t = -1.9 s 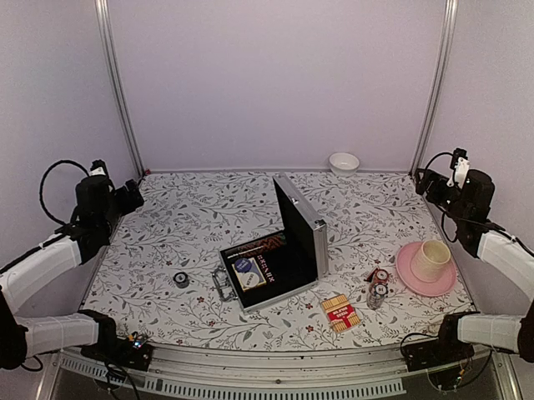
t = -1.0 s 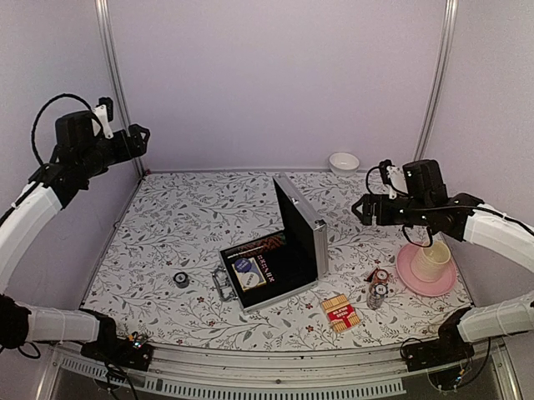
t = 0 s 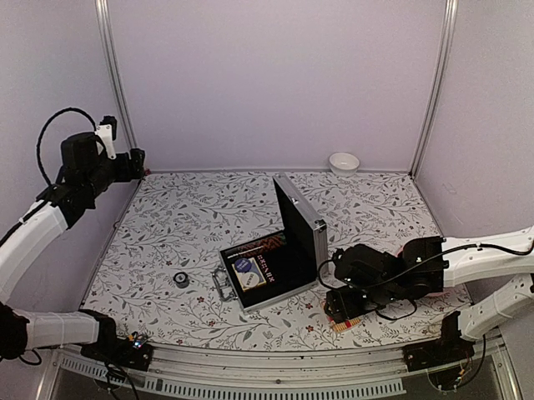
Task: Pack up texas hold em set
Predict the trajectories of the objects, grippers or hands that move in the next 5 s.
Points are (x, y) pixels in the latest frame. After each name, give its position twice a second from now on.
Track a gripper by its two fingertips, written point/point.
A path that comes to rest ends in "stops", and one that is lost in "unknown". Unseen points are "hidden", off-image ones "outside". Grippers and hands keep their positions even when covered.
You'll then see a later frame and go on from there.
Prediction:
red card deck box: (340, 313) hidden hidden hidden (318, 312) (255, 285) (266, 274) (279, 265) stops
robot's right gripper: (325, 309)/(352, 301) (327, 316)/(358, 307) (325, 321)/(354, 311) (327, 322)/(349, 313) (315, 326)/(335, 312) (249, 299)/(271, 285) (266, 271)/(289, 263) (270, 266)/(292, 257) stops

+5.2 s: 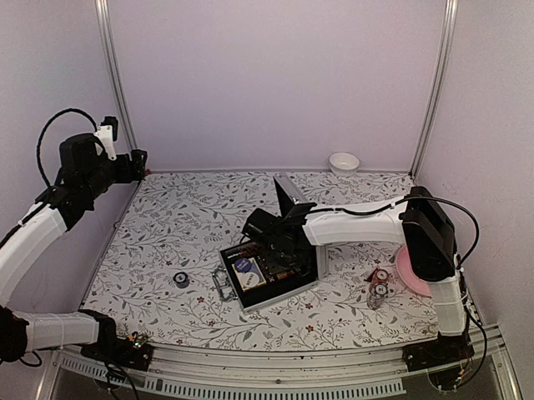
red poker chip stack: (380, 279) (380, 279) (380, 279) (380, 279) (380, 279) (380, 279) (380, 279) hidden hidden (370, 268) (355, 277)
robot's left gripper: (115, 156)/(146, 155) (115, 156)/(146, 155) (115, 156)/(146, 155) (113, 155)/(145, 154) (112, 155)/(144, 153) (113, 157)/(144, 155) (113, 157)/(144, 155) (113, 157)/(145, 155) (113, 157)/(145, 155) (114, 157)/(145, 155) (149, 155)/(177, 160)
robot's right gripper: (272, 268)/(297, 259) (273, 266)/(297, 258) (259, 254)/(283, 245) (233, 264)/(258, 246) (307, 282)/(336, 269) (353, 261)/(383, 259) (367, 268)/(393, 267) (369, 279)/(391, 278) (371, 278)/(388, 277) (372, 276)/(386, 275) (353, 255)/(365, 255)

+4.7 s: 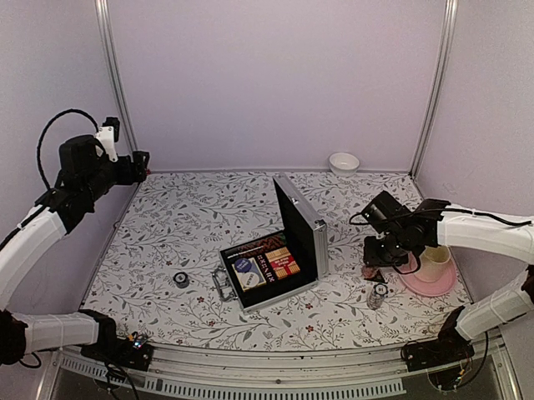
red poker chip stack: (370, 268) (342, 286) (317, 288) (308, 283) (306, 280) (306, 280) (300, 283) (272, 289) (275, 275) (279, 282) (281, 284)
robot's left gripper: (118, 156)/(149, 156) (188, 186)/(211, 198) (266, 258)/(280, 285) (295, 265)/(305, 286) (301, 277)/(309, 296) (303, 278)/(309, 292) (301, 279)/(308, 293) (268, 291)/(274, 305) (265, 269)/(272, 280) (271, 282)/(277, 293) (273, 284)/(280, 294)
robot's right gripper: (366, 259)/(379, 259) (342, 272)/(352, 272) (315, 283)/(322, 283) (304, 279)/(311, 279) (302, 275)/(308, 275) (301, 275)/(308, 275) (299, 272)/(313, 272) (320, 254)/(339, 253) (350, 225)/(374, 230) (358, 216)/(382, 223) (357, 216)/(380, 224)

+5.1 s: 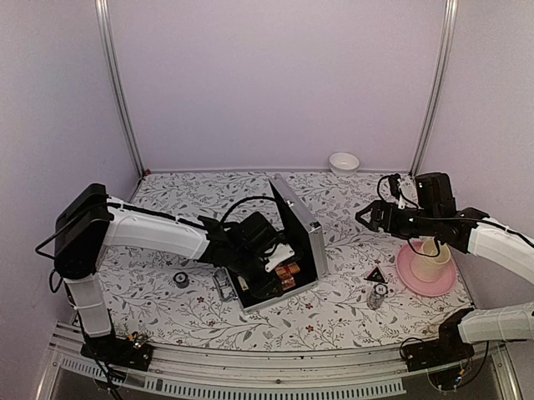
robot's left gripper: (274, 283)/(281, 293) (277, 277)/(285, 291) (277, 273)/(285, 283) (267, 283)/(273, 290) (298, 260)/(304, 268) (295, 257)/(301, 264) (298, 253)/(304, 260) (286, 255)/(292, 263) (266, 273)/(270, 278) (266, 287)/(268, 290) (265, 293)/(267, 295)

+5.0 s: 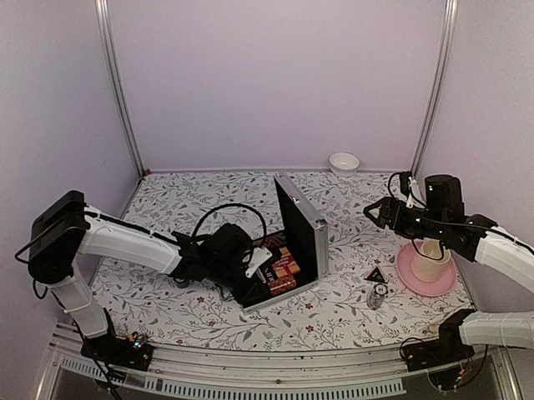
red poker chip stack: (282, 285) (289, 283) (298, 278) stops
grey-white poker chip stack: (377, 297) (377, 297) (377, 297) (377, 297) (377, 297) (377, 297) (377, 297) (377, 297) (355, 291) (332, 285) (312, 281)
robot's left gripper: (265, 293)/(267, 295) (275, 288)/(276, 290) (285, 283)/(287, 285) (264, 257)/(277, 271) (207, 252)/(230, 261) (206, 230)/(229, 235) (203, 223)/(226, 229) (194, 224)/(218, 228) (189, 223)/(212, 226) (200, 221)/(219, 227) (266, 258)/(278, 274)
robot's right gripper: (365, 210)/(384, 219) (365, 210)/(384, 219) (365, 210)/(385, 219) (366, 208)/(386, 217) (362, 217)/(384, 226) (362, 265)/(390, 273) (368, 287)/(393, 291) (367, 291)/(387, 294) (371, 291)/(385, 293) (343, 271)/(355, 274) (314, 275)/(322, 277)

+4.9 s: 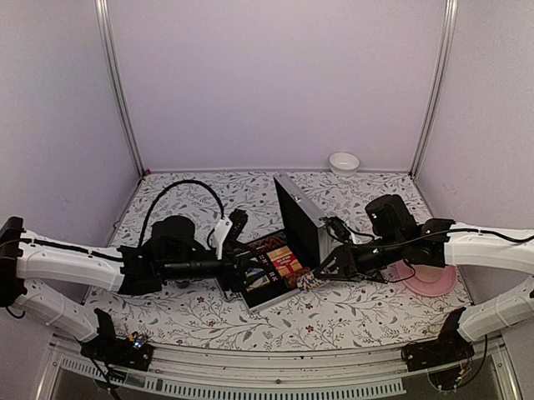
grey-white poker chip stack: (312, 281) (312, 282) (312, 282) (313, 282) (313, 283) (313, 283) (310, 285) (290, 295) (273, 287) (272, 282) (275, 285)
robot's left gripper: (258, 253)/(271, 270) (297, 262)/(309, 281) (308, 273)/(316, 295) (315, 275)/(321, 295) (315, 281)/(321, 298) (317, 280)/(323, 296) (317, 282)/(322, 296) (290, 295)/(295, 308) (272, 284)/(277, 297) stops
robot's right gripper: (315, 275)/(323, 277) (314, 279)/(321, 280) (316, 279)/(322, 281) (316, 279)/(322, 281) (316, 280)/(322, 281) (316, 280)/(322, 282) (316, 278)/(324, 280) (327, 269)/(345, 271) (350, 240)/(373, 248) stops

